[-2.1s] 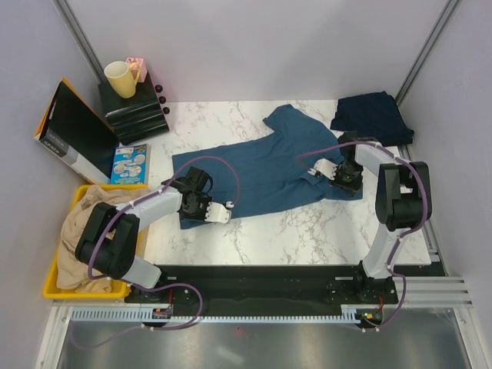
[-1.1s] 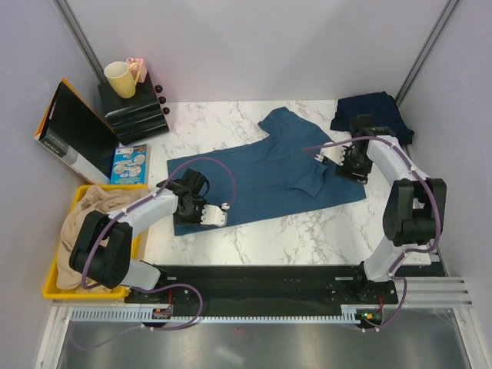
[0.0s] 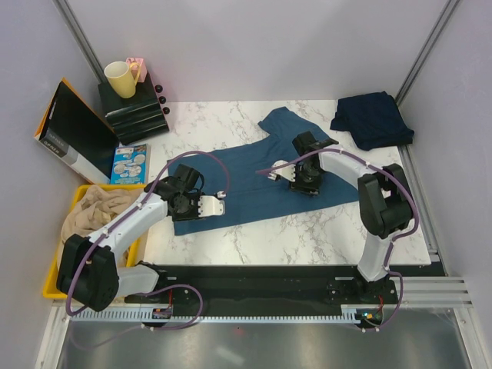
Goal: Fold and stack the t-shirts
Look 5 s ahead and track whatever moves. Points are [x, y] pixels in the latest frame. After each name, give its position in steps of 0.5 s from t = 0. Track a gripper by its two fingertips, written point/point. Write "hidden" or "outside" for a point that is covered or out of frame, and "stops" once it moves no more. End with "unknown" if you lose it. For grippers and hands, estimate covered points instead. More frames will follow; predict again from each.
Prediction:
robot's left gripper: [184, 208]/[184, 217] [183, 209]/[183, 218] [183, 209]/[184, 218] [183, 210]/[184, 219] [184, 211]/[184, 220] [184, 212]/[184, 221] [184, 211]/[185, 220] [185, 211]/[185, 220] [185, 217]/[185, 217] [185, 225]/[185, 225] [185, 226]/[185, 226]
robot's right gripper: [309, 196]/[309, 186] [308, 193]/[308, 192] [300, 181]/[300, 181] [296, 171]/[296, 171] [290, 164]/[290, 161] [287, 157]/[287, 139] [286, 157]/[288, 135] [290, 169]/[290, 149] [331, 162]/[331, 162] [319, 144]/[319, 144] [306, 155]/[306, 155]

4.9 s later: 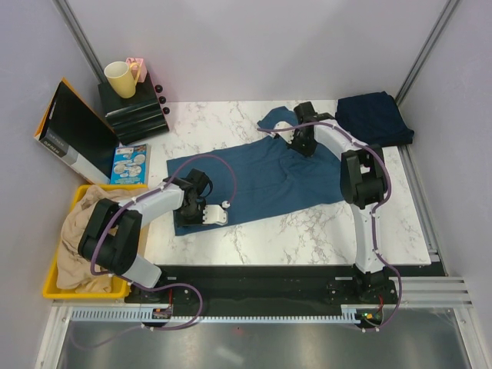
teal blue t-shirt: [266, 175] [266, 173] [265, 172] [267, 172] [266, 173] [272, 178] [278, 184] [275, 193] [269, 199] stops
robot's left gripper: [185, 226]/[185, 226] [185, 227]/[185, 227] [185, 227]/[185, 227] [195, 221]/[195, 225] [192, 233]/[192, 236] [191, 235]/[191, 237] [187, 234]/[187, 235] [178, 236]/[178, 237] [175, 250]/[173, 255] [178, 204]/[176, 215] [165, 171]/[167, 180]
robot's right gripper: [306, 156]/[306, 156] [308, 151]/[308, 151] [307, 151]/[312, 141] [321, 160]/[321, 160] [341, 183]/[341, 183] [345, 192]/[345, 192] [351, 214]/[351, 214] [353, 226]/[353, 226] [354, 227]/[354, 226] [335, 170]/[343, 155] [304, 136]/[314, 127]

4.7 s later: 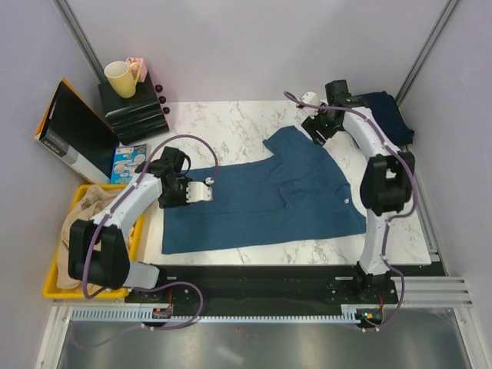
teal blue t-shirt: [268, 200] [268, 200] [268, 200] [268, 200] [268, 200] [267, 199] [267, 198] [266, 193] [267, 197] [261, 206] [260, 208]
robot's left gripper: [170, 196]/[170, 206] [167, 162]/[168, 171] [174, 171]/[174, 179] [172, 175]/[173, 184] [170, 168]/[171, 177] [171, 177]/[171, 178] [171, 175]/[171, 175] [164, 159]/[164, 159] [156, 183]/[156, 183] [157, 195]/[157, 195] [162, 207]/[162, 207]
robot's right gripper: [315, 143]/[325, 132] [298, 132]/[309, 123] [288, 133]/[296, 127] [290, 130]/[290, 130] [290, 133]/[290, 133] [290, 131]/[290, 131] [291, 126]/[291, 126] [304, 115]/[304, 115] [317, 131]/[317, 131] [324, 180]/[324, 180] [329, 191]/[329, 191]

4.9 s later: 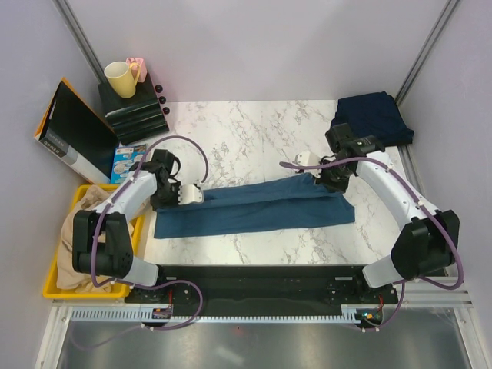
teal blue t-shirt: [260, 208] [257, 209] [257, 208] [259, 208] [259, 208] [260, 193] [262, 170] [266, 168] stops
robot's left gripper: [162, 207]/[162, 207] [159, 197]/[159, 219] [162, 172]/[163, 195] [169, 191]/[169, 191] [172, 197]/[172, 197] [172, 199]/[172, 199] [183, 167]/[183, 167] [182, 158]/[184, 167] [175, 157]/[179, 174] [173, 161]/[177, 178] [175, 161]/[180, 178]
robot's right gripper: [329, 191]/[329, 191] [325, 215]/[325, 196] [324, 191]/[324, 191] [316, 180]/[316, 180] [317, 179]/[317, 179] [316, 177]/[316, 177] [322, 148]/[322, 148] [323, 147]/[329, 137] [308, 159]/[312, 150] [301, 165]/[302, 161] [301, 167]/[301, 167]

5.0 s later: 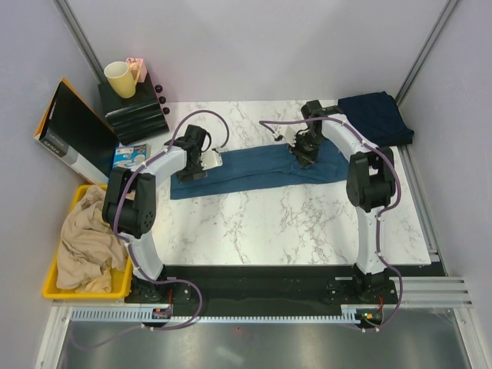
teal blue t-shirt: [266, 168] [268, 169] [269, 170] [269, 170] [266, 166] [266, 161] [266, 161] [266, 161] [265, 161] [276, 175] [291, 191]
robot's left gripper: [175, 161]/[180, 178] [176, 162]/[180, 178] [177, 161]/[181, 178] [180, 167]/[181, 172] [182, 170]/[182, 171] [201, 198]/[201, 198] [220, 193]/[216, 203] [179, 172]/[180, 172] [160, 157]/[160, 157] [158, 159]/[158, 159] [161, 164]/[161, 164]
robot's right gripper: [300, 167]/[300, 167] [298, 187]/[299, 183] [299, 194]/[299, 189] [310, 166]/[310, 166] [311, 163]/[311, 163] [304, 135]/[304, 135] [300, 136]/[306, 125] [296, 141]/[301, 133] [246, 174]/[246, 174] [254, 191]/[254, 191] [289, 219]/[289, 219]

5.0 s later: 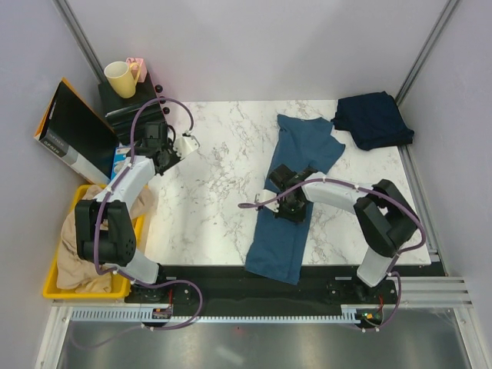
teal blue t-shirt: [292, 193] [292, 194] [292, 196] [288, 186] [279, 178] [274, 176] [274, 176] [274, 176] [274, 176] [273, 175] [266, 166]
robot's left gripper: [162, 164]/[162, 164] [165, 161]/[165, 161] [170, 160]/[170, 160] [172, 161]/[172, 161] [172, 163]/[172, 163] [176, 167]/[176, 167] [210, 192]/[210, 200] [240, 212]/[237, 221] [243, 208]/[243, 208] [221, 183]/[221, 183] [217, 181]/[217, 181]
robot's right gripper: [295, 223]/[295, 223] [293, 160]/[293, 160] [294, 143]/[294, 143] [282, 134]/[282, 134] [259, 132]/[259, 132] [267, 130]/[273, 117] [317, 168]/[320, 151] [326, 219]/[323, 201] [295, 198]/[295, 198] [278, 203]/[278, 203] [266, 190]/[266, 190]

